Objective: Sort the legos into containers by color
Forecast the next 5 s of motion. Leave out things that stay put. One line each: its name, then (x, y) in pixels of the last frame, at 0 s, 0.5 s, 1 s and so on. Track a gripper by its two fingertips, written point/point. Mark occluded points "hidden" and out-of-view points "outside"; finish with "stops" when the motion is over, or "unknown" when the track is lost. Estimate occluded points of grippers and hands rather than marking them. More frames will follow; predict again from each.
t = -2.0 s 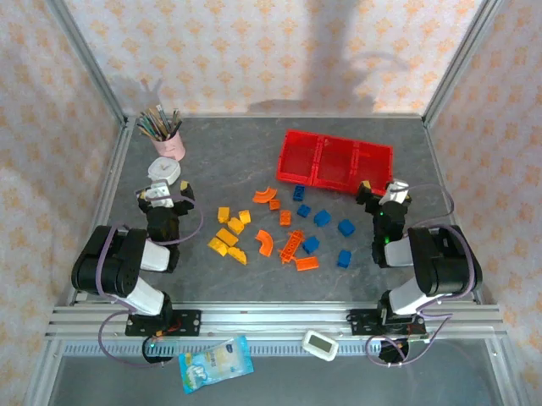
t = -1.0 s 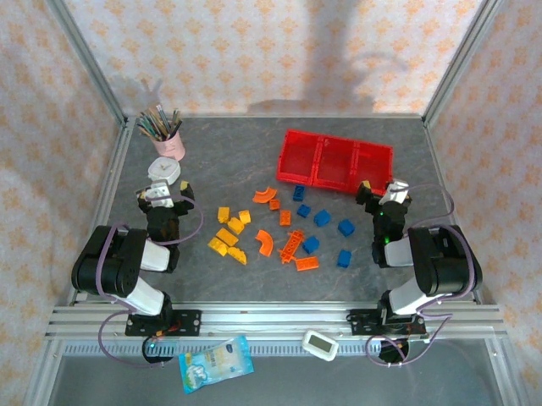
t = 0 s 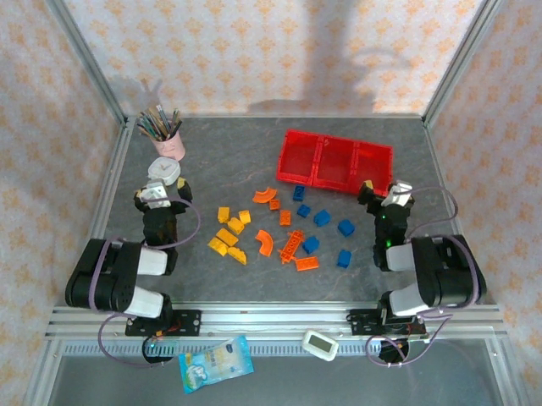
robot's left gripper: (148, 187)/(178, 179) (145, 181)/(174, 171) (158, 196)/(180, 182) (205, 209)/(227, 204) (234, 214)/(258, 211) (238, 211)/(263, 208) (236, 211)/(262, 207) (236, 211)/(262, 207) (237, 209)/(263, 205) (239, 198)/(264, 193) (233, 185)/(259, 177)
robot's right gripper: (371, 182)/(400, 190) (387, 166)/(411, 182) (362, 178)/(385, 195) (318, 196)/(345, 204) (297, 193)/(322, 198) (294, 193)/(311, 196) (292, 191)/(308, 194) (294, 188)/(306, 190) (296, 186)/(302, 188) (294, 172)/(300, 173) (294, 152)/(299, 153)

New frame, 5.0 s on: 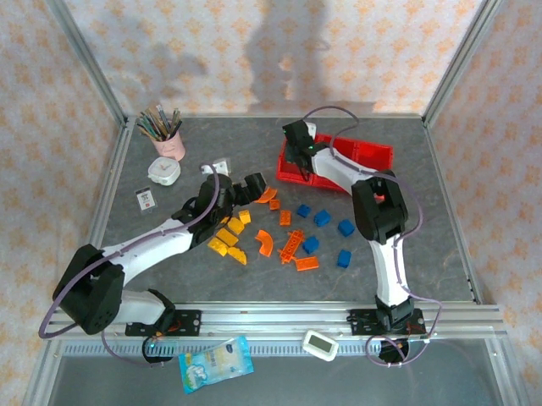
small blue lego brick: (303, 211) (303, 211) (303, 211) hidden hidden hidden hidden hidden hidden (301, 167) (301, 167)
robot's left gripper: (234, 184)/(259, 177) (237, 185)/(262, 178) (244, 203)/(269, 200) (245, 214)/(269, 210) (244, 214)/(269, 211) (244, 214)/(269, 210) (243, 214)/(269, 211) (245, 203)/(271, 199) (240, 190)/(266, 183) (243, 186)/(269, 180) (248, 196)/(274, 192)
robot's right gripper: (294, 152)/(300, 153) (295, 155)/(309, 157) (297, 191)/(315, 194) (294, 205)/(313, 208) (285, 200)/(302, 203) (290, 203)/(307, 206) (291, 204)/(301, 206) (299, 173)/(307, 175) (299, 146)/(307, 148) (296, 146)/(312, 148) (312, 171)/(333, 175)

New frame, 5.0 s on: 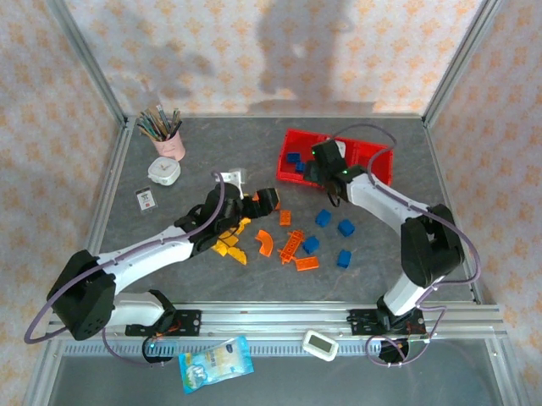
blue lego brick: (323, 218) (323, 218) hidden hidden hidden hidden (292, 162) stops
robot's left gripper: (248, 195)/(274, 192) (256, 213)/(281, 211) (258, 213)/(283, 210) (256, 215)/(280, 211) (254, 211)/(278, 207) (242, 194)/(267, 188) (241, 191)/(265, 184) (242, 190)/(266, 183) (252, 207)/(276, 204) (264, 219)/(288, 217) (266, 222)/(290, 220)
robot's right gripper: (312, 170)/(333, 174) (315, 203)/(340, 209) (307, 211)/(327, 216) (310, 213)/(320, 215) (306, 201)/(314, 202) (291, 160)/(299, 161) (290, 151)/(301, 153) (295, 154)/(312, 157) (318, 183)/(340, 189) (335, 213)/(360, 223) (332, 222)/(355, 233)

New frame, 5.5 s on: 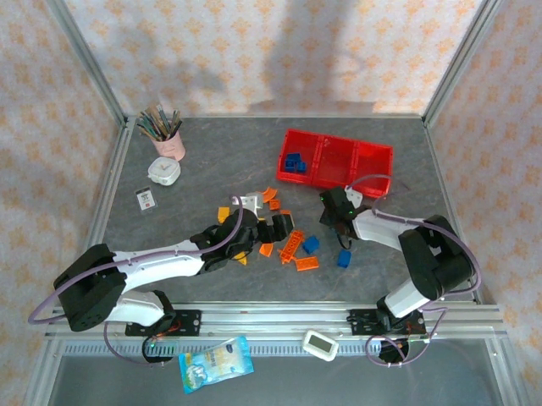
blue lego brick: hidden (332, 222) hidden hidden hidden (299, 148) stops
robot's left gripper: (265, 220)/(290, 218) (265, 220)/(290, 218) (248, 207)/(272, 202) (239, 200)/(263, 194) (242, 197)/(266, 190) (249, 199)/(273, 195) (255, 220)/(279, 218) (246, 222)/(270, 219) (245, 223)/(268, 219) (244, 222)/(267, 218) (241, 219)/(265, 215)
robot's right gripper: (330, 216)/(346, 223) (334, 217)/(345, 221) (309, 181)/(320, 183) (293, 147)/(304, 149) (292, 142)/(308, 145) (299, 167)/(319, 169) (302, 215)/(325, 215) (302, 240)/(324, 238) (305, 248)/(325, 246) (308, 241)/(322, 240) (308, 221)/(319, 221)

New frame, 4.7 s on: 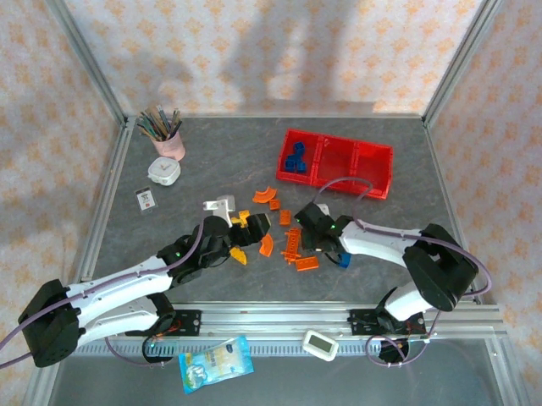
robot's left gripper: (242, 221)/(266, 216) (237, 212)/(262, 207) (231, 203)/(256, 196) (234, 200)/(259, 193) (238, 199)/(262, 193) (257, 217)/(281, 216) (270, 237)/(294, 240) (269, 237)/(294, 239) (269, 237)/(294, 239) (263, 228)/(287, 228) (237, 208)/(262, 204)
robot's right gripper: (309, 239)/(320, 238) (307, 192)/(319, 193) (304, 149)/(315, 151) (295, 141)/(310, 142) (305, 147)/(326, 151) (321, 199)/(347, 205) (335, 240)/(362, 249) (333, 249)/(351, 256) (336, 251)/(347, 254) (321, 221)/(330, 223) (297, 170)/(305, 172)

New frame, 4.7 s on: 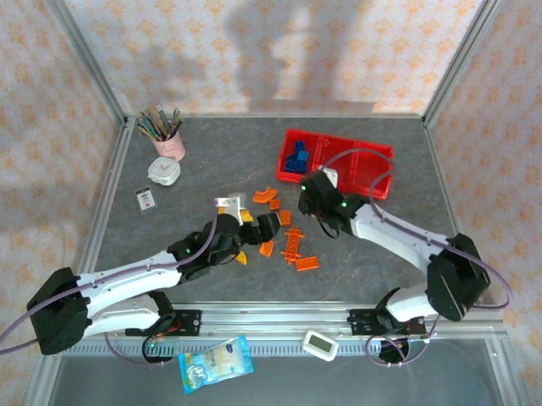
orange lego chassis: (292, 245) (292, 245) (292, 245) (292, 245) (292, 245) (292, 245) (292, 245) (295, 246) (302, 226) (320, 184) (328, 163)
robot's left gripper: (252, 217)/(277, 215) (233, 204)/(258, 199) (236, 201)/(261, 195) (237, 198)/(261, 193) (235, 213)/(258, 209) (243, 224)/(266, 220) (240, 223)/(263, 218) (240, 222)/(263, 218) (239, 222)/(263, 217) (250, 208)/(274, 204) (253, 197)/(277, 192)
robot's right gripper: (307, 199)/(315, 201) (293, 157)/(301, 159) (290, 144)/(303, 147) (292, 149)/(310, 152) (294, 198)/(315, 197) (295, 230)/(316, 228) (286, 242)/(305, 243) (293, 244)/(303, 245) (296, 235)/(304, 236) (323, 174)/(330, 177) (330, 158)/(338, 161)

